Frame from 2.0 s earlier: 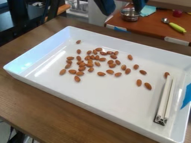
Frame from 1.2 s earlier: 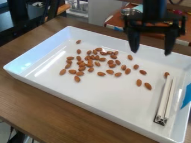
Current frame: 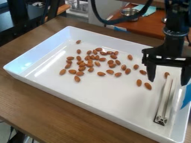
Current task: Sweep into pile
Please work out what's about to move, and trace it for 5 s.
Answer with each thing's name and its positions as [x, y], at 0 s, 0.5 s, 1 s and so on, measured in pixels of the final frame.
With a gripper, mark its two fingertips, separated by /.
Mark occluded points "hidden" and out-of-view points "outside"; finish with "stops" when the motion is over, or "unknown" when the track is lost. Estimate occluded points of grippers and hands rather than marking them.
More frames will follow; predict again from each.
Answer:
silver aluminium bar: [166, 100] [166, 100] [163, 100] [154, 96] [122, 81] [91, 68] [65, 60] [76, 54] [125, 43] [163, 62] [167, 70]
brown almonds: [101, 63] [101, 63] [101, 63] [101, 63] [97, 62] [88, 59] [78, 57] [76, 57] stops
black robot gripper: [151, 81]/[183, 86] [153, 86]/[183, 90] [155, 91]/[175, 94] [149, 89]/[163, 91] [118, 75]/[130, 77] [89, 62]/[100, 65] [64, 53]/[74, 57] [75, 46]/[85, 49] [120, 38]/[132, 38] [156, 56]/[170, 57] [161, 64]/[174, 64]

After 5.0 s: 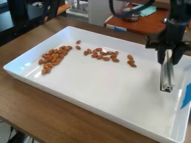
silver aluminium bar: [167, 70] [167, 78] [171, 81] [176, 83] [182, 83] [181, 80] [144, 69] [125, 63] [105, 55] [85, 47] [79, 44]
brown almonds: [76, 57] [76, 57] [76, 57] [77, 57] [79, 58] [79, 58] [76, 57] [75, 56] [71, 55] [66, 54] [64, 54]
white rectangular tray: [105, 76] [105, 76] [105, 76] [107, 77] [109, 78] [110, 77] [108, 75] stops
black robot gripper: [161, 64]/[174, 64] [161, 72]/[174, 73] [165, 74]/[178, 76] [171, 76]/[184, 78] [177, 76]/[190, 79] [175, 75]/[188, 76] [141, 63]/[153, 65] [123, 57]/[133, 59] [103, 49]/[113, 51] [83, 41]/[93, 42] [76, 38]/[87, 40]

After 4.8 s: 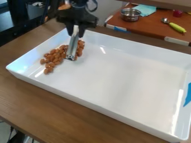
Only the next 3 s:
silver aluminium bar: [73, 42] [88, 48] [90, 49] [72, 44] [75, 42] [107, 53] [156, 78]
black robot gripper: [70, 36]/[81, 37] [85, 41]/[96, 43] [88, 43]/[98, 45] [71, 38]/[80, 41] [73, 36]/[84, 39] [104, 47]/[116, 49] [152, 70]/[167, 73]

